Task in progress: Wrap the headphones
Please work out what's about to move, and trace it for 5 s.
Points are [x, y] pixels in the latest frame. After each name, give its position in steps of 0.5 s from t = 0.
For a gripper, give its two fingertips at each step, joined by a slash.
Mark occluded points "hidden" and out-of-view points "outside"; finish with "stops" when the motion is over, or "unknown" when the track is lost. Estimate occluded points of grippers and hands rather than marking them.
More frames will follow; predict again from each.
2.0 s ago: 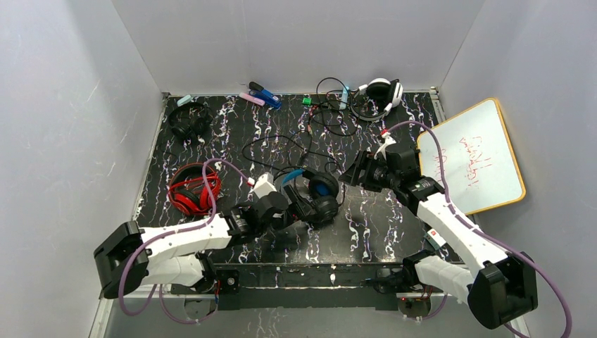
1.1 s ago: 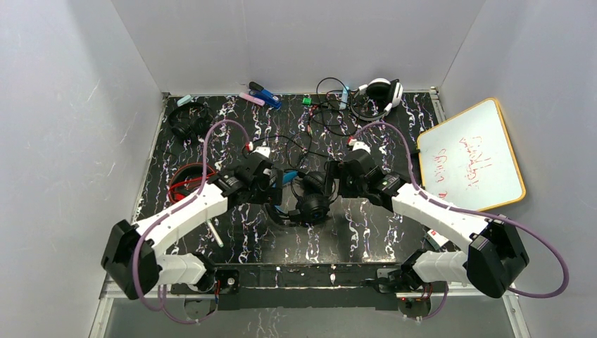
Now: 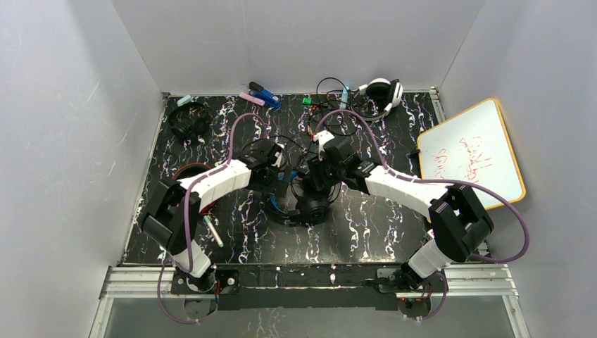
black and blue headphones: [298, 197] [297, 198] [295, 196] [293, 195] [293, 196] [292, 197] [294, 194] [295, 190] [296, 187] [297, 183] [299, 179]
black headphone cable: [292, 147] [292, 147] [292, 147] [294, 151] [297, 153] [299, 154] [299, 155] [300, 156] stops
robot's left gripper: [258, 190]/[282, 194] [261, 192]/[279, 196] [265, 192]/[267, 192] [260, 185]/[261, 186] [260, 188]/[262, 189] [262, 191]/[263, 192] [280, 196]/[281, 196] [271, 184]/[272, 184] [251, 166]/[252, 166] [259, 129]/[261, 129] [294, 129]/[295, 128]
robot's right gripper: [312, 182]/[325, 176] [311, 183]/[322, 178] [303, 180]/[323, 171] [299, 150]/[321, 148] [283, 137]/[304, 136] [293, 134]/[314, 130] [327, 170]/[350, 162] [339, 172]/[365, 167] [350, 147]/[374, 147] [334, 161]/[351, 154] [333, 138]/[347, 128]

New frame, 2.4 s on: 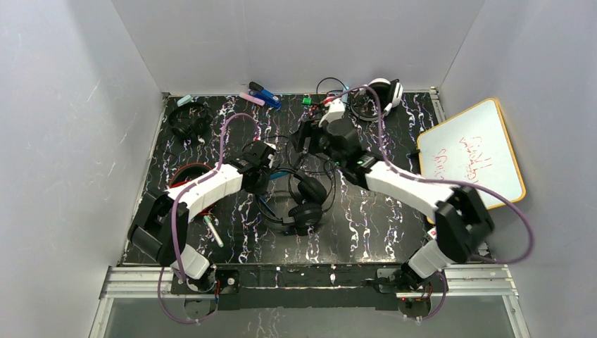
black and blue headphones: [292, 198] [293, 194] [295, 191] [296, 187] [297, 184] [299, 180] [300, 176] [301, 173] [303, 169] [304, 165] [305, 162]
black headphone cable: [298, 154] [299, 155] [300, 156] [301, 157] [302, 158] [303, 159] [304, 160] [304, 161] stops
robot's left gripper: [260, 191]/[262, 192] [276, 196]/[278, 196] [273, 188]/[275, 188] [250, 176]/[252, 176] [252, 132]/[254, 132] [292, 128]/[294, 127] [286, 146]/[287, 145] [256, 169]/[258, 169] [270, 162]/[271, 162] [288, 155]/[290, 156] [290, 160]/[292, 160]
robot's right gripper: [290, 136]/[311, 133] [320, 167]/[342, 160] [337, 172]/[362, 166] [354, 148]/[378, 149] [337, 159]/[354, 155] [331, 143]/[346, 132] [342, 118]/[343, 118] [355, 110]/[356, 110] [324, 111]/[324, 111] [302, 125]/[302, 125] [309, 124]/[313, 120]

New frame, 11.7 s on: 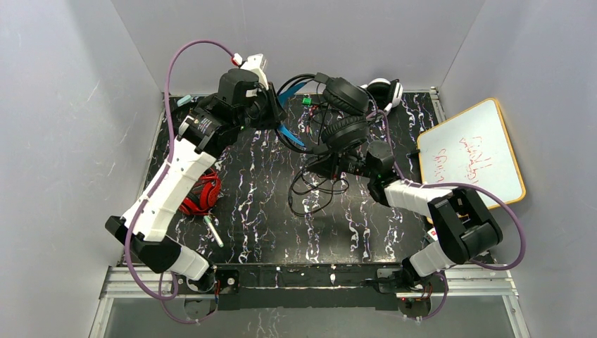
black and blue headphones: [323, 114] [321, 118] [318, 122] [316, 127] [314, 131] [312, 135] [310, 139] [308, 144] [305, 148] [303, 152] [301, 156]
black headphone cable: [318, 177] [319, 177] [321, 176] [322, 175] [323, 174] [324, 173] [325, 172] [327, 171] stops
robot's left gripper: [285, 114]/[286, 114] [297, 140]/[298, 140] [269, 150]/[270, 150] [291, 142]/[293, 143] [298, 146]/[299, 146] [292, 138]/[293, 137] [300, 143]/[301, 143] [303, 146]/[305, 145] [317, 155]/[319, 155] [311, 158]/[312, 159] [293, 162]/[294, 163]
robot's right gripper: [307, 167]/[309, 164] [350, 112]/[352, 112] [346, 83]/[346, 83] [311, 87]/[311, 87] [317, 87]/[317, 87] [317, 94]/[317, 94] [316, 92]/[316, 92] [315, 89]/[315, 89] [312, 84]/[312, 84] [322, 92]/[324, 92] [334, 105]/[335, 105]

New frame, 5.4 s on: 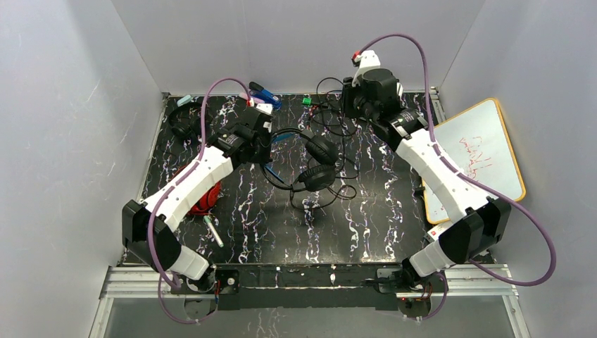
black and blue headphones: [299, 160] [306, 151] [312, 142] [318, 134] [315, 132] [312, 128] [311, 127] [311, 133] [310, 154] [315, 157] [318, 161]
black headphone cable: [331, 168] [329, 172] [328, 175] [326, 178] [326, 179] [326, 179] [326, 179] [326, 179] [330, 170] [324, 180] [323, 181]
robot's left gripper: [267, 157]/[268, 157] [251, 144]/[252, 144] [249, 119]/[250, 119] [282, 125]/[284, 125] [283, 130]/[284, 130] [275, 127]/[277, 127] [276, 127]/[277, 127] [277, 133]/[279, 133] [277, 157]/[278, 157] [287, 151]/[288, 151] [292, 158]/[293, 158]
robot's right gripper: [339, 102]/[347, 101] [344, 143]/[361, 142] [332, 158]/[351, 152] [328, 147]/[343, 132] [333, 141]/[350, 124] [331, 150]/[342, 136] [335, 144]/[342, 138] [343, 137]/[343, 137] [347, 113]/[348, 112] [308, 139]/[308, 138] [316, 132]/[316, 132]

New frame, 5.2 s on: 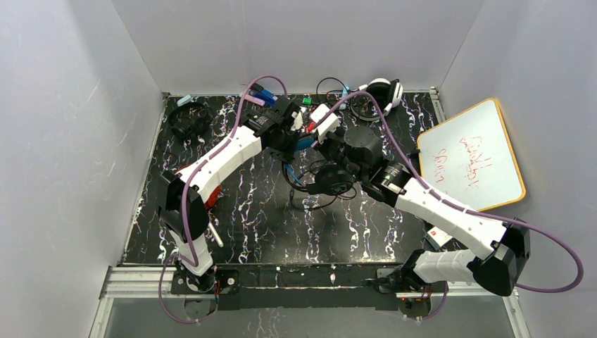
black and blue headphones: [319, 162] [312, 155] [293, 143] [290, 134] [292, 127] [293, 119] [297, 106] [300, 101] [303, 103] [309, 127] [314, 150]
black headphone cable: [323, 180] [325, 178] [326, 174] [325, 173] [323, 173] [322, 174] [321, 170] [320, 169] [320, 168] [321, 171] [323, 174]
robot's left gripper: [292, 162]/[293, 162] [281, 158]/[282, 158] [256, 146]/[257, 146] [250, 142]/[251, 141] [261, 145]/[262, 144] [261, 143]/[262, 142] [270, 133]/[271, 132] [276, 130]/[276, 129] [276, 125]/[276, 124] [280, 125]/[281, 124] [295, 134]/[296, 133]
robot's right gripper: [314, 132]/[314, 131] [334, 119]/[334, 119] [350, 123]/[350, 123] [341, 131]/[341, 131] [304, 152]/[305, 152] [299, 166]/[302, 166] [303, 172]/[308, 172] [304, 177]/[313, 175] [306, 187]/[314, 183] [311, 184]/[312, 184] [326, 165]/[326, 165]

